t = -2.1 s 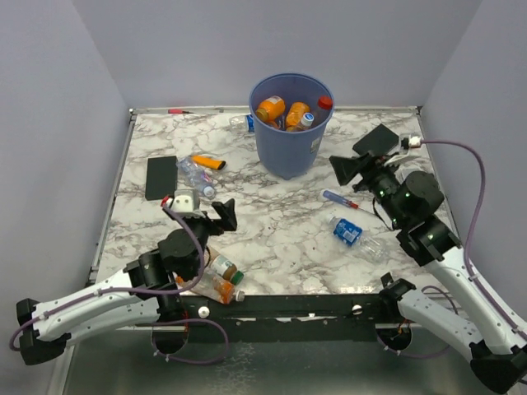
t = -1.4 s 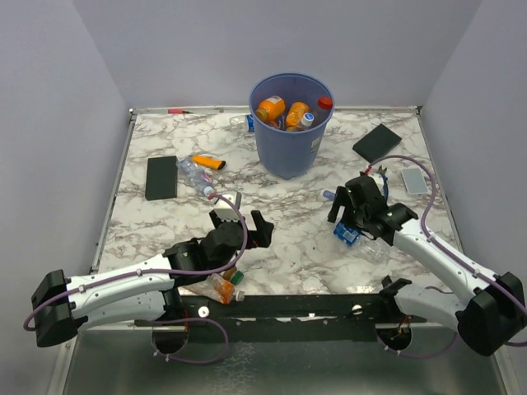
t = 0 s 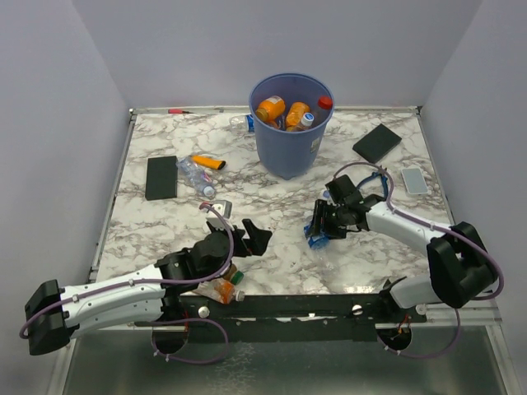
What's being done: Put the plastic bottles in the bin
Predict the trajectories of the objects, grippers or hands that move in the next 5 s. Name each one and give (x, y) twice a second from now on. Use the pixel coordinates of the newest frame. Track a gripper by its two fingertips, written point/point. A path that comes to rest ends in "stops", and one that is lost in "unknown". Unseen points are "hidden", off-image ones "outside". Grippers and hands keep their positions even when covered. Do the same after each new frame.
blue-label bottle with white cap: (321, 244) (317, 222) (313, 199) (311, 186) (307, 188) (294, 181) (291, 185) (301, 182) (301, 162) (298, 89) (299, 97)
robot's left gripper: (246, 230)/(270, 232) (245, 211)/(266, 218) (292, 200)/(308, 224) (291, 195)/(309, 219) (308, 202)/(323, 228) (309, 206)/(315, 216) (293, 202)/(301, 213) (300, 200)/(309, 211) (280, 185)/(304, 211) (199, 191)/(233, 201) (194, 193)/(228, 200)
robot's right gripper: (309, 236)/(323, 238) (298, 196)/(304, 196) (300, 181)/(302, 175) (307, 185)/(308, 176) (304, 189)/(303, 179) (306, 188)/(303, 168) (309, 144)/(321, 122) (292, 158)/(302, 146) (296, 140)/(302, 135) (305, 37)/(316, 36) (302, 57)/(312, 56)

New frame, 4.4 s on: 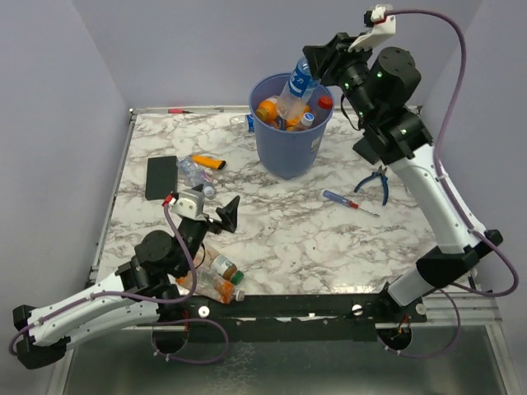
blue-label bottle with white cap: (298, 88) (299, 95) (299, 102) (295, 103) (294, 105) (296, 107) stops
robot's left gripper: (205, 185)/(239, 196) (194, 193)/(227, 200) (198, 193)/(232, 202) (199, 193)/(233, 202) (201, 193)/(234, 203) (203, 194)/(236, 203) (220, 172)/(255, 177) (217, 160)/(249, 157) (207, 163)/(239, 160) (196, 166)/(226, 157) (195, 167)/(224, 156)
robot's right gripper: (306, 48)/(317, 47) (305, 48)/(314, 48) (304, 65)/(313, 65) (299, 74)/(306, 75) (292, 85)/(312, 87) (312, 74)/(339, 79) (318, 118)/(340, 128) (313, 114)/(328, 124) (316, 114)/(324, 118) (322, 114)/(329, 117) (316, 113)/(323, 117)

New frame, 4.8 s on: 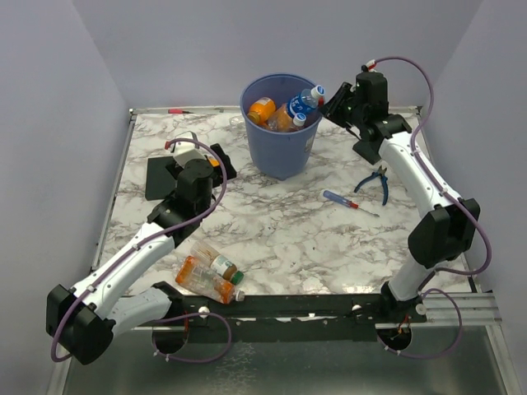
blue plastic bin: (283, 126) (285, 132) (287, 138) (320, 127) (332, 123) stops
blue-label bottle with white cap: (296, 108) (301, 112) (305, 117) (335, 109) (343, 101) stops
Pepsi bottle: (259, 122) (259, 122) (259, 122) (259, 122) (259, 122) (259, 122) (259, 122) (259, 121) (259, 121) (247, 116) (231, 115)
small orange juice bottle: (262, 109) (262, 120) (263, 130) (296, 115) (308, 109) stops
robot's left gripper: (197, 166)/(226, 156) (196, 170)/(225, 159) (196, 171)/(225, 160) (198, 170)/(226, 160) (213, 162)/(239, 150) (224, 135)/(244, 118) (234, 138)/(243, 116) (241, 132)/(244, 109) (241, 128)/(243, 117) (235, 128)/(236, 120) (193, 100)/(194, 91)
robot's right gripper: (319, 111)/(324, 113) (316, 117)/(320, 119) (326, 119)/(327, 119) (366, 113)/(366, 113) (360, 96)/(380, 112) (365, 133)/(385, 148) (351, 174)/(368, 183) (348, 184)/(365, 191) (347, 189)/(364, 197) (347, 190)/(364, 198) (344, 184)/(356, 187)

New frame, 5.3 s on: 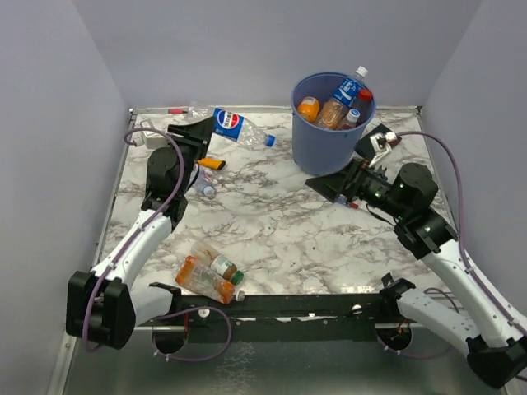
Pepsi bottle: (231, 126) (250, 129) (254, 134) (258, 133) (289, 135) (286, 173) (279, 175) (279, 174) (285, 165) (298, 141) (324, 89)
robot's left gripper: (209, 123)/(211, 117) (229, 123)/(230, 119) (234, 128)/(234, 124) (236, 131)/(236, 123) (199, 116)/(227, 112) (252, 152)/(268, 189) (272, 161)/(282, 198) (279, 171)/(282, 179) (289, 169)/(295, 179) (295, 172)/(302, 182) (235, 141)/(268, 160)
robot's right gripper: (308, 179)/(321, 177) (291, 158)/(306, 155) (281, 147)/(291, 145) (285, 151)/(289, 150) (321, 146)/(328, 142) (311, 179)/(318, 175) (299, 179)/(304, 175) (295, 175)/(307, 163) (307, 159)/(322, 143) (288, 135)/(293, 131) (345, 50)/(354, 51)

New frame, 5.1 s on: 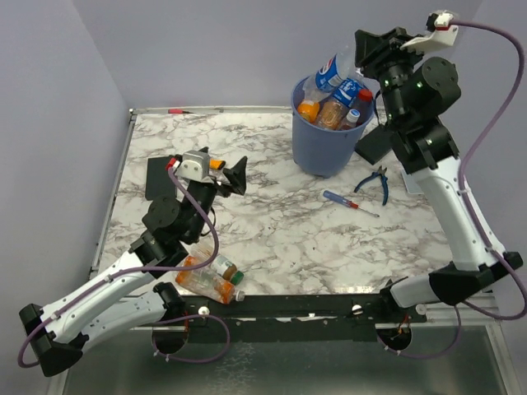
Pepsi bottle: (331, 75) (333, 77) (329, 84) (336, 97) (344, 114) stops
small clear bottle: hidden (196, 176) (196, 176) (196, 176) hidden hidden hidden (196, 177) (240, 150) (274, 149) (293, 130)
robot's left gripper: (210, 147)/(246, 156) (178, 169)/(214, 163) (191, 170)/(224, 164) (188, 162)/(220, 153) (188, 162)/(218, 151) (174, 149)/(197, 131) (183, 180)/(203, 163) (188, 187)/(202, 177) (223, 162)/(234, 156) (274, 164)/(285, 171) (275, 165)/(285, 174)
robot's right gripper: (360, 32)/(370, 35) (356, 35)/(364, 39) (339, 52)/(355, 60) (345, 49)/(367, 60) (352, 80)/(374, 89) (370, 99)/(387, 104) (345, 148)/(358, 148) (346, 148)/(358, 147) (314, 147)/(326, 144) (271, 142)/(291, 135) (267, 143)/(279, 141)

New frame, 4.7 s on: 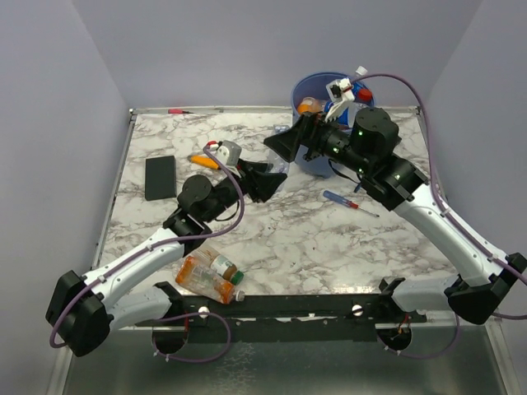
small clear bottle: (279, 155) (299, 118) (321, 90) (335, 84) (326, 93) (325, 89) (325, 86) stops
green-capped bottle: (217, 263) (217, 263) (217, 263) (217, 263) (217, 263) (217, 263) (217, 263) (218, 261) (219, 254) (220, 247) (221, 237)
robot's left gripper: (275, 165)/(286, 173) (267, 162)/(287, 177) (222, 169)/(249, 173) (203, 180)/(231, 179) (201, 184)/(230, 182) (189, 194)/(217, 184) (191, 227)/(213, 208) (196, 247)/(216, 225) (206, 239)/(225, 218) (199, 218)/(221, 197) (199, 249)/(222, 229)
robot's right gripper: (265, 140)/(286, 134) (270, 141)/(279, 139) (351, 36)/(362, 39) (346, 48)/(355, 50) (325, 58)/(350, 64) (339, 44)/(367, 51) (268, 174)/(287, 164) (271, 204)/(288, 195) (271, 209)/(288, 200) (272, 212)/(289, 203) (277, 232)/(293, 223)

